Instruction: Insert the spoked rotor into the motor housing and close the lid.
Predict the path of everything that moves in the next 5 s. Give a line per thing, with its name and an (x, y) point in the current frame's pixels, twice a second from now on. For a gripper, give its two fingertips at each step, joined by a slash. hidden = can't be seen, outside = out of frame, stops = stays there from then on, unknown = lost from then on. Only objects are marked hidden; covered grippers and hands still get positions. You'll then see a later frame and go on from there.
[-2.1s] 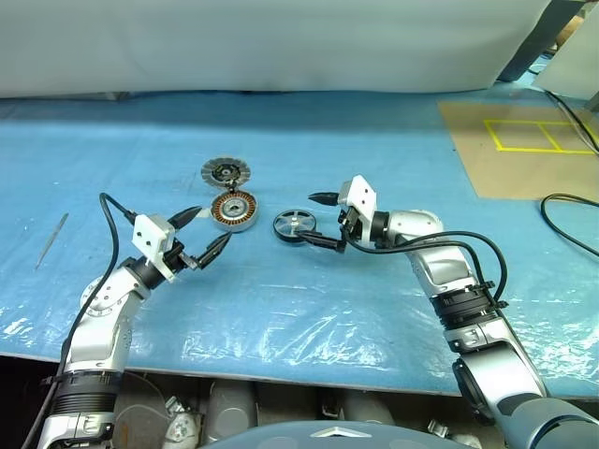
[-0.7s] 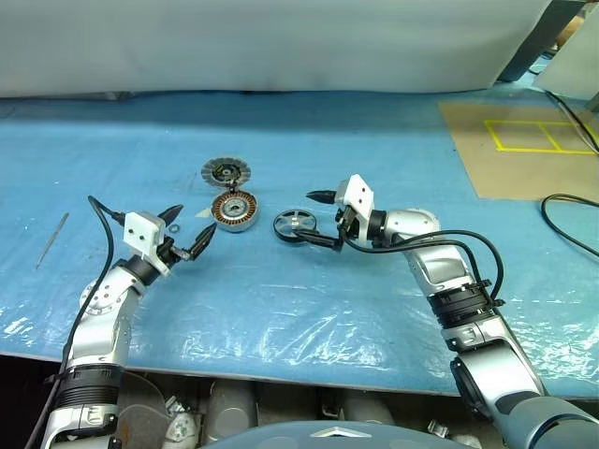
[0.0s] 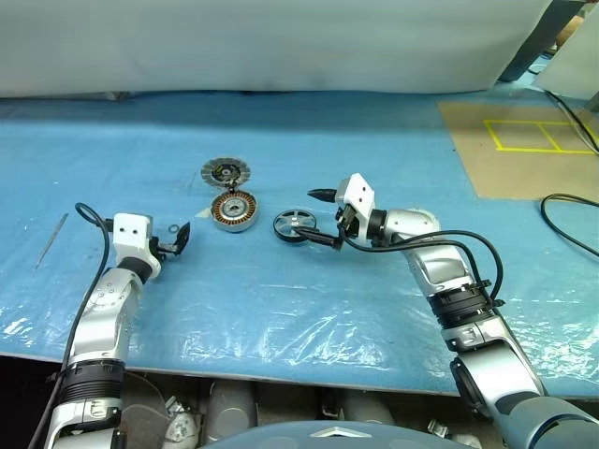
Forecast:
small metal washer: (174, 228) (174, 228) (174, 228) hidden hidden hidden hidden (191, 239) stops
left gripper: (143, 221)/(189, 223) (154, 224)/(190, 225) (175, 226)/(185, 225) (203, 214)/(208, 216) (230, 193)/(234, 196) (216, 214)/(224, 218) (179, 226)/(196, 233) (180, 229)/(204, 239) (184, 231)/(208, 244) (186, 230)/(211, 244) (189, 228)/(213, 243)
right gripper: (307, 193)/(292, 228) (310, 196)/(296, 232) (308, 196)/(294, 232) (304, 193)/(289, 229) (302, 187)/(285, 222) (289, 184)/(274, 220) (248, 183)/(234, 219) (235, 197)/(230, 233) (224, 206)/(228, 243) stops

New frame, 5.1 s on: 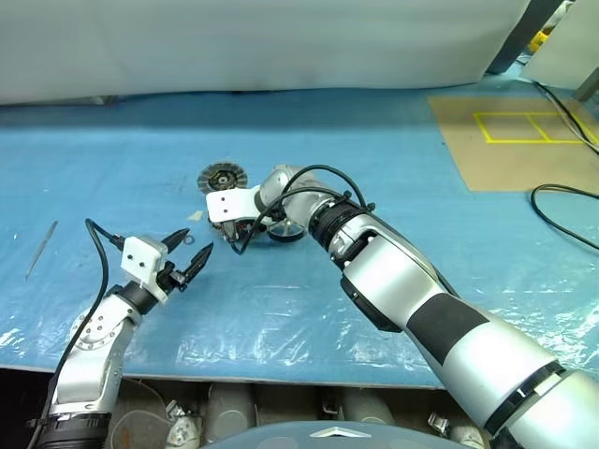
motor housing with copper coils: (230, 221) (221, 241) (214, 258) (213, 257) (213, 257) (216, 257) stops
round silver motor lid: (223, 180) (204, 201) (189, 219) (193, 219) (195, 219) (198, 218) stops
left gripper: (189, 228)/(213, 243) (185, 229)/(210, 243) (178, 229)/(203, 242) (152, 226)/(179, 238) (163, 228)/(184, 239) (183, 232)/(195, 240) (188, 241)/(193, 244) (183, 247)/(190, 252) (203, 247)/(211, 253) (214, 248)/(223, 255) (216, 245)/(225, 253)
right gripper: (223, 206)/(232, 245) (219, 221)/(229, 261) (215, 226)/(224, 267) (247, 146)/(235, 185) (285, 151)/(266, 182) (305, 164)/(284, 190) (303, 162)/(282, 189) (300, 175)/(283, 207) (294, 198)/(281, 237) (287, 207)/(275, 245) (285, 209)/(271, 246)

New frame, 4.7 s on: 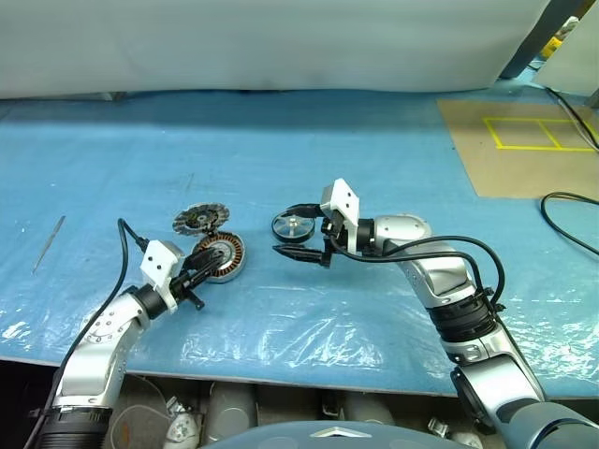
left gripper: (215, 249)/(224, 255) (217, 243)/(226, 251) (218, 244)/(226, 252) (208, 238)/(235, 256) (219, 238)/(230, 246) (220, 241)/(225, 244) (215, 239)/(220, 243) (205, 242)/(209, 245) (198, 243)/(202, 247) (210, 248)/(214, 251) (214, 248)/(218, 251)
right gripper: (285, 210)/(272, 247) (285, 209)/(271, 245) (285, 208)/(271, 244) (285, 207)/(271, 243) (283, 209)/(269, 245) (282, 209)/(268, 246) (281, 209)/(266, 245) (285, 206)/(270, 242) (296, 195)/(280, 228) (300, 198)/(289, 225) (298, 204)/(289, 227)

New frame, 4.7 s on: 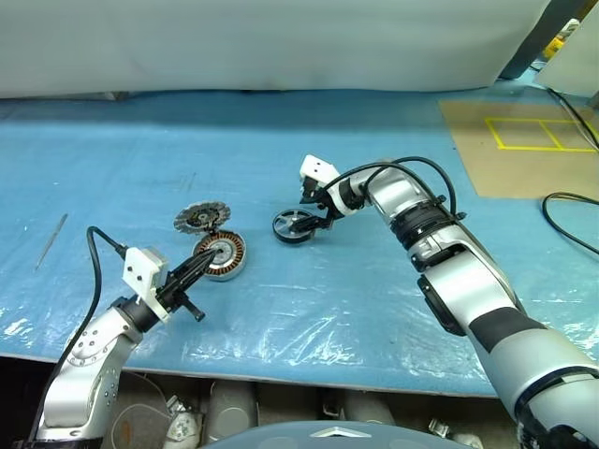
motor housing with copper coils: (219, 256) (219, 256) (219, 256) (219, 256) (219, 256) (219, 256) (219, 256) (214, 257) (212, 257) (205, 258) (201, 259)
round silver motor lid: (201, 217) (201, 217) (201, 217) (201, 217) (201, 217) (201, 217) (201, 217) (196, 219) (195, 219) (186, 220) (182, 221)
spoked rotor: (294, 226) (293, 226) (291, 226) (293, 227) (297, 227) (297, 225) (264, 210) (241, 243) (224, 248) (212, 246) (198, 248)
left gripper: (213, 249)/(217, 252) (214, 247)/(218, 250) (215, 245)/(219, 249) (215, 245)/(219, 249) (215, 246)/(219, 249) (213, 249)/(217, 252) (197, 253)/(201, 256) (195, 254)/(199, 258) (185, 261)/(189, 265) (178, 266)/(182, 270) (172, 269)/(176, 273)
right gripper: (299, 202)/(289, 228) (297, 205)/(288, 227) (294, 207)/(288, 225) (296, 211)/(289, 228) (299, 213)/(291, 230) (299, 219)/(294, 227) (264, 208)/(261, 214) (241, 239)/(238, 246) (225, 245)/(222, 252) (215, 241)/(212, 248) (201, 244)/(198, 251)

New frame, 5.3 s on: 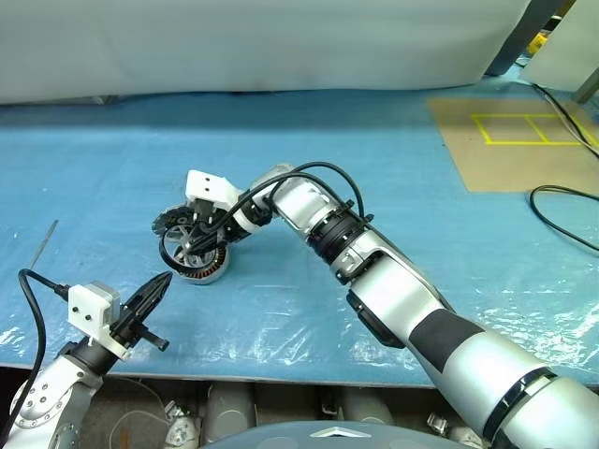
round silver motor lid: (182, 221) (182, 221) (182, 221) (182, 221) (182, 221) (188, 218) (196, 221) (205, 249) (203, 257) stops
spoked rotor: (186, 249) (201, 250) (201, 256) (201, 256) (201, 256) (206, 253) (203, 250) hidden hidden hidden (196, 257)
left gripper: (168, 271)/(172, 274) (166, 270)/(170, 273) (163, 268)/(168, 270) (155, 253)/(160, 255) (139, 223)/(143, 226) (147, 172)/(152, 176) (194, 193)/(197, 197) (209, 224)/(211, 228) (195, 231)/(197, 235) (188, 238)/(191, 241) (155, 233)/(160, 236)
right gripper: (189, 246)/(186, 253) (202, 246)/(199, 254) (197, 224)/(199, 261) (197, 230)/(197, 236) (202, 239)/(201, 244) (226, 240)/(226, 244) (254, 224)/(254, 229) (250, 201)/(250, 206) (211, 206)/(211, 210) (199, 236)/(188, 273) (205, 238)/(197, 270)

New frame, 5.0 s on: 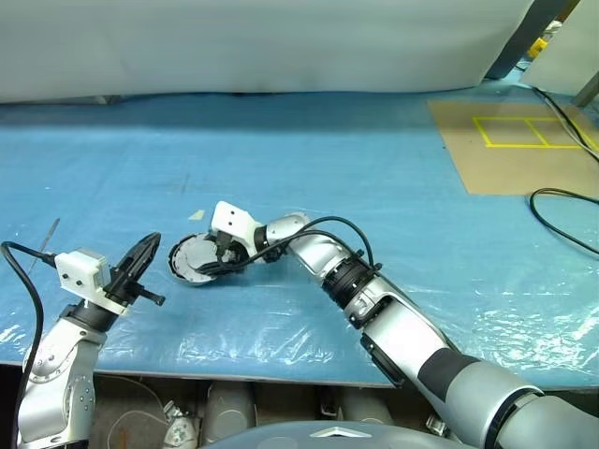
motor housing with copper coils: (196, 260) (198, 262) (212, 259) (230, 241) (232, 236) (234, 235) (235, 232) (238, 232) (240, 231) (243, 236) (243, 240)
round silver motor lid: (200, 258) (210, 260) (228, 257) (235, 237) (230, 233) (234, 232) (235, 229) (238, 229) (240, 228) (243, 233) (243, 237)
spoked rotor: (196, 257) (198, 259) (212, 256) hidden hidden hidden hidden hidden hidden hidden hidden
left gripper: (155, 233)/(160, 236) (152, 235)/(157, 238) (156, 232)/(160, 234) (166, 232)/(171, 235) (171, 234)/(175, 236) (178, 232)/(183, 235) (207, 230)/(211, 234) (212, 228)/(216, 232) (213, 227)/(217, 230) (216, 227)/(219, 230) (221, 228)/(225, 231)
right gripper: (205, 238)/(197, 270) (208, 238)/(209, 274) (224, 234)/(229, 270) (233, 216)/(232, 247) (230, 213)/(226, 244) (233, 212)/(229, 243) (234, 210)/(228, 240) (236, 210)/(230, 240) (240, 209)/(234, 238) (243, 213)/(238, 244) (242, 216)/(236, 250)

